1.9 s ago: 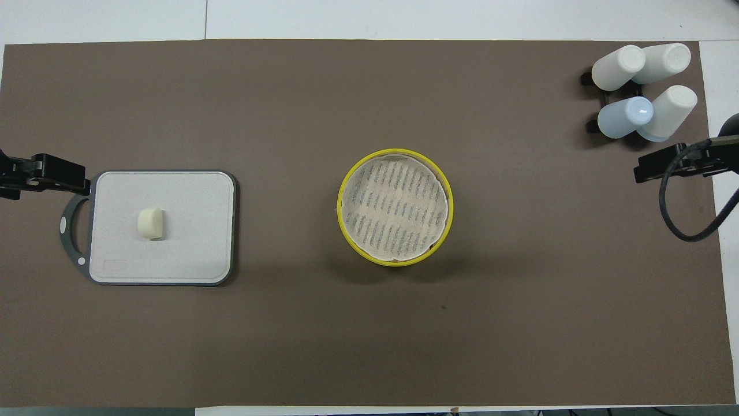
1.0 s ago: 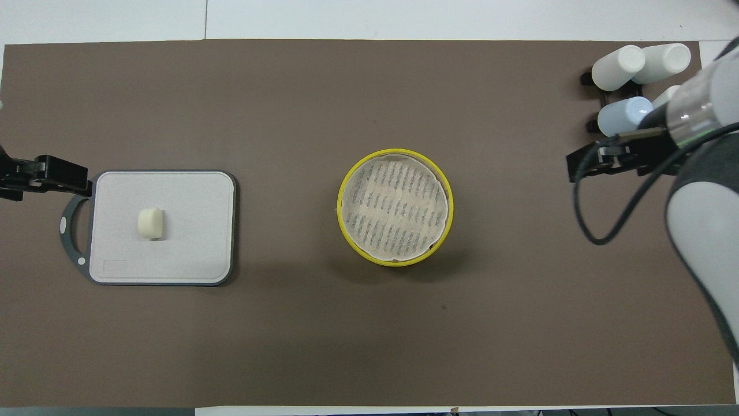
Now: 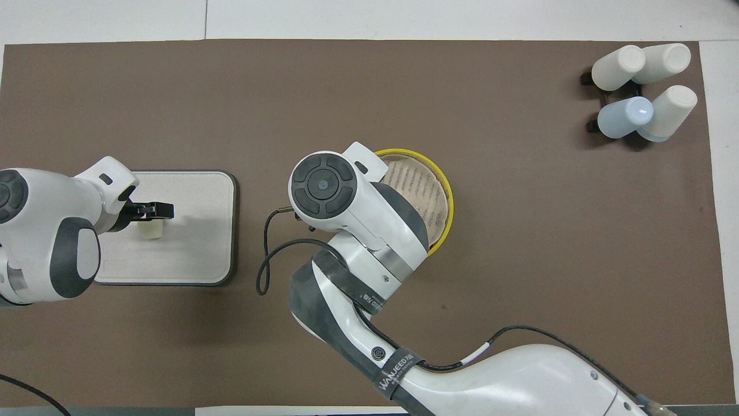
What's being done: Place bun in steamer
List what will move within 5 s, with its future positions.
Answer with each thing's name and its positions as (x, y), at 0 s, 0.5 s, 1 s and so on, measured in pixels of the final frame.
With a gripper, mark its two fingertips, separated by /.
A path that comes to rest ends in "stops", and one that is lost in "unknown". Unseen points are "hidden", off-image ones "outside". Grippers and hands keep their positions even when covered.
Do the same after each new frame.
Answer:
white bun: (150, 223) (150, 223) (147, 221) (127, 205) (163, 197) (310, 207) hidden hidden hidden hidden hidden
yellow-rimmed steamer lid: (395, 207) (395, 207) (395, 207) (398, 207) (451, 194) (593, 144) (622, 146) (623, 150) (565, 152) (469, 171) (412, 198)
robot's left gripper: (168, 212)/(127, 216) (171, 215)/(138, 217) (159, 216)/(150, 216) (138, 196)/(127, 196) (158, 177)/(145, 180) (329, 192)/(315, 198) (399, 212)/(386, 217) (400, 204)/(376, 215) (339, 172)/(297, 198) (156, 174)/(99, 189) (114, 183)/(55, 192)
robot's right gripper: (365, 206)/(320, 210) (363, 220)/(327, 224) (361, 224)/(333, 227) (348, 226)/(342, 227) (373, 205)/(369, 206) (556, 160)/(551, 161) (580, 170)/(576, 172) (577, 173)/(573, 175) (545, 168)/(540, 170) (389, 192)/(385, 192) (360, 206)/(355, 207)

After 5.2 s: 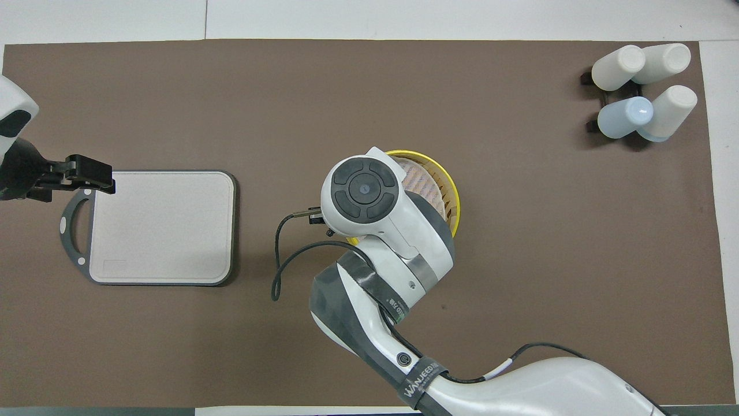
yellow-rimmed steamer lid: (403, 207) (402, 207) (399, 208) (399, 209) (400, 208) (401, 207) (400, 206) (400, 199) (401, 186) (394, 192) (393, 197)
robot's left gripper: (110, 185)/(51, 194) (103, 191)/(42, 199) (102, 193)/(41, 201) (93, 186)/(30, 194) stops
robot's right gripper: (349, 215)/(344, 215) (347, 217)/(343, 217) (345, 217)/(341, 218) (344, 217)/(340, 217) (345, 211)/(341, 211) (345, 208)/(341, 208) (345, 206)/(341, 206) (346, 202)/(342, 202) (347, 191)/(343, 191) (340, 196)/(336, 196) (339, 198)/(335, 198)

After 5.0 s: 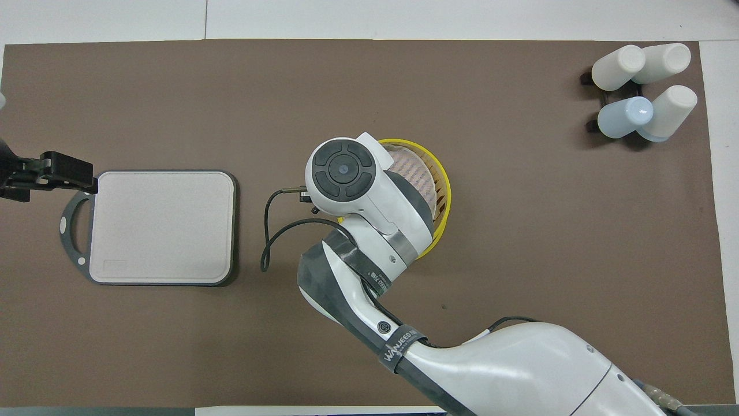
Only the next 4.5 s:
robot's right gripper: (339, 198)/(335, 198) (340, 202)/(336, 202) (342, 209)/(331, 209) (350, 202)/(340, 201) (356, 199)/(338, 198) (367, 193)/(328, 191) (458, 159)/(404, 155) (606, 177)/(541, 175) (668, 171)/(601, 171) (670, 169)/(604, 171)

